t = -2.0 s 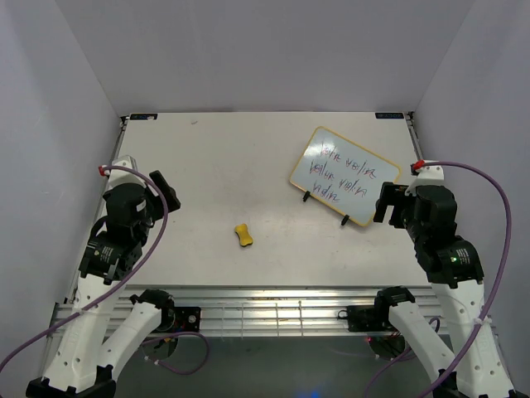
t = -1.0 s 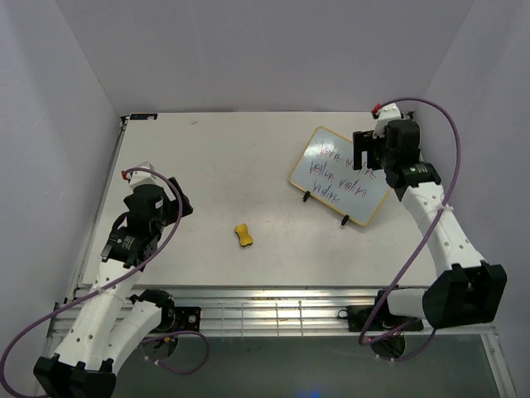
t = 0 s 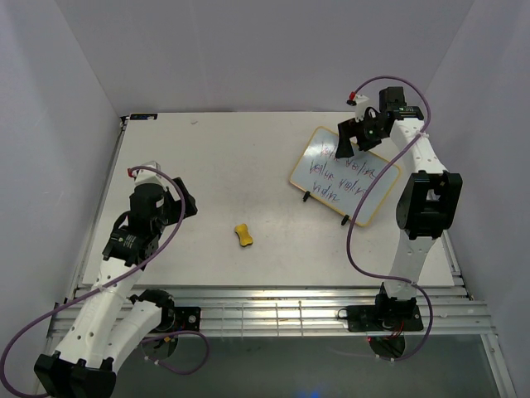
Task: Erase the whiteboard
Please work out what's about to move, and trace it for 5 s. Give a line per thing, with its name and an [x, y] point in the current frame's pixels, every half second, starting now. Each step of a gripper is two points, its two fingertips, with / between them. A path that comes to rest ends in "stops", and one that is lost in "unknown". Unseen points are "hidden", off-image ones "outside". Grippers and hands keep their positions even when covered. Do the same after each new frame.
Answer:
yellow-framed whiteboard: [344, 177] [343, 178] [343, 179] [344, 181] [344, 181] [344, 182] [343, 180] [342, 177] [344, 167] [321, 169] [298, 220]
robot's left gripper: [165, 207]/[192, 199] [167, 209]/[193, 200] [167, 209]/[194, 201] [166, 208]/[192, 200] [164, 208]/[191, 199] [162, 208]/[189, 199] [162, 208]/[189, 199] [161, 208]/[188, 198] [159, 208]/[186, 198] [159, 208]/[186, 198] [176, 207]/[201, 199]
robot's right gripper: [337, 156]/[355, 148] [342, 154]/[353, 148] [347, 154]/[353, 151] [348, 156]/[352, 153] [348, 158]/[351, 155] [346, 158]/[350, 156] [346, 158]/[347, 158] [345, 157]/[345, 157] [349, 145]/[349, 145] [333, 146]/[334, 146] [303, 196]/[304, 196]

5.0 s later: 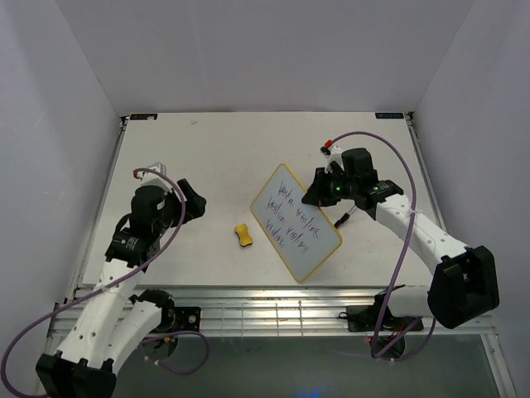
yellow-framed whiteboard: [296, 223] [302, 221] [302, 224] [302, 224] [302, 224] [302, 225] [299, 228] [295, 235] stops
yellow eraser: [243, 235] [243, 235] [243, 235] [243, 235] [243, 235] [243, 235] [256, 213] [271, 200] [280, 197] [289, 206] [271, 198]
robot's left gripper: [179, 208]/[204, 200] [217, 236]/[241, 230] [228, 227]/[252, 220] [230, 236]/[250, 230] [237, 234]/[247, 231] [239, 233]/[247, 231] [250, 209]/[258, 209] [267, 198]/[275, 199] [278, 196]/[285, 197] [287, 204]/[294, 206] [263, 192]/[270, 193]
robot's right gripper: [304, 198]/[305, 198] [310, 198]/[311, 197] [308, 200]/[309, 200] [310, 200]/[311, 200] [309, 200]/[310, 200] [307, 200]/[308, 200] [305, 204]/[306, 203] [302, 211]/[303, 211] stops

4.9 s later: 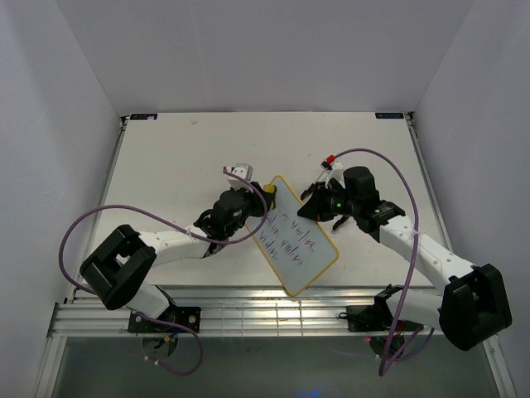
yellow-framed whiteboard: [291, 235] [291, 235] [291, 235] [288, 234] [287, 233] [287, 232] [288, 230] [289, 229] stops
yellow eraser: [270, 196] [274, 207] [286, 215] [276, 206] [281, 211] [285, 218] [293, 227] [306, 233] [301, 230] [288, 222] [293, 230]
robot's left gripper: [266, 194]/[273, 194] [268, 203]/[275, 205] [284, 214]/[291, 216] [273, 205]/[280, 206] [276, 207]/[283, 210] [283, 217]/[290, 220] [292, 227]/[299, 231] [305, 233]/[312, 237] [302, 229]/[309, 233] [281, 217]/[288, 220] [290, 228]/[298, 232]
robot's right gripper: [298, 211]/[299, 211] [298, 212]/[299, 212] [298, 211]/[299, 211] [295, 209]/[296, 209] [293, 209]/[294, 209] [292, 208]/[293, 208] [292, 205]/[293, 205] [294, 203]/[295, 203] [293, 202]/[294, 202] stops

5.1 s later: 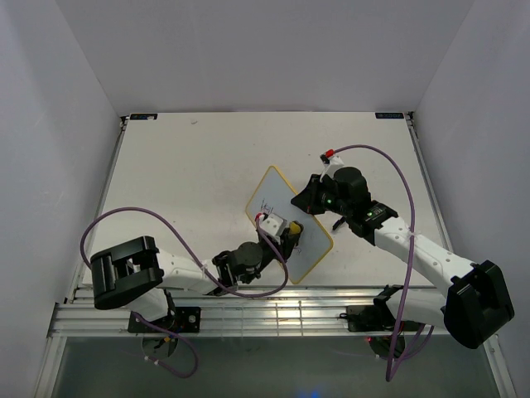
yellow-framed whiteboard: [289, 225] [290, 225] [291, 226] [291, 227] [288, 231] [287, 230] [288, 234] [291, 235] [293, 234] [294, 228] [294, 225]
yellow eraser: [295, 232] [301, 233] [306, 234] [316, 241] [314, 254] [278, 239] [251, 210] [253, 203] [259, 211] [273, 216] [274, 212]
robot's left gripper: [293, 230]/[300, 235] [297, 231]/[304, 236] [303, 231]/[310, 237] [315, 237]/[321, 245] [318, 252]/[323, 259] [273, 234]/[280, 238] [240, 204]/[246, 204] [248, 201]/[255, 203] [256, 208]/[262, 211] [273, 215]/[279, 219] [274, 211]/[280, 214]

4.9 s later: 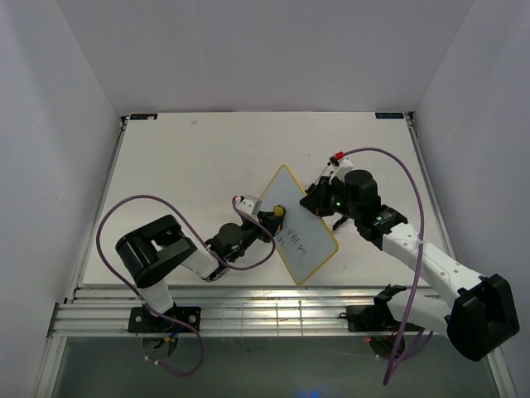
yellow-framed whiteboard: [296, 225] [291, 226] [290, 226] [287, 222] [287, 220] [284, 222] [286, 223] [290, 223] stops
yellow eraser: [278, 216] [263, 202] [267, 203] [280, 212] [284, 220] [260, 217] [261, 221] [273, 229] [291, 231] [304, 237] [307, 247]
robot's left gripper: [277, 214]/[283, 217] [257, 200]/[263, 201] [266, 202]/[272, 204] [279, 211]/[286, 215] [290, 222]/[296, 226] [256, 213]/[262, 215] [254, 216]/[260, 218] [271, 227]/[277, 231] [291, 229]/[297, 233] [302, 233]/[309, 238] [310, 248]/[315, 254]

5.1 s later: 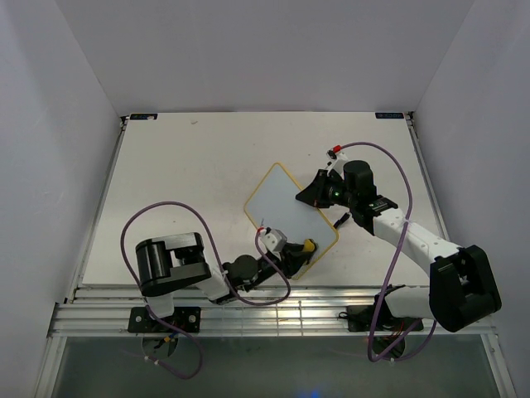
yellow eraser: [308, 250] [283, 232] [266, 224] [258, 215] [257, 210] [256, 209] [259, 212] [262, 219] [269, 231] [276, 245] [277, 254]
robot's left gripper: [305, 246]/[311, 251] [276, 227]/[282, 230] [265, 222]/[271, 224] [256, 212]/[262, 212] [253, 207]/[259, 206] [255, 209]/[261, 208] [256, 214]/[263, 212] [259, 222]/[266, 220] [265, 231]/[272, 229] [275, 244]/[282, 242] [276, 250]/[283, 250]

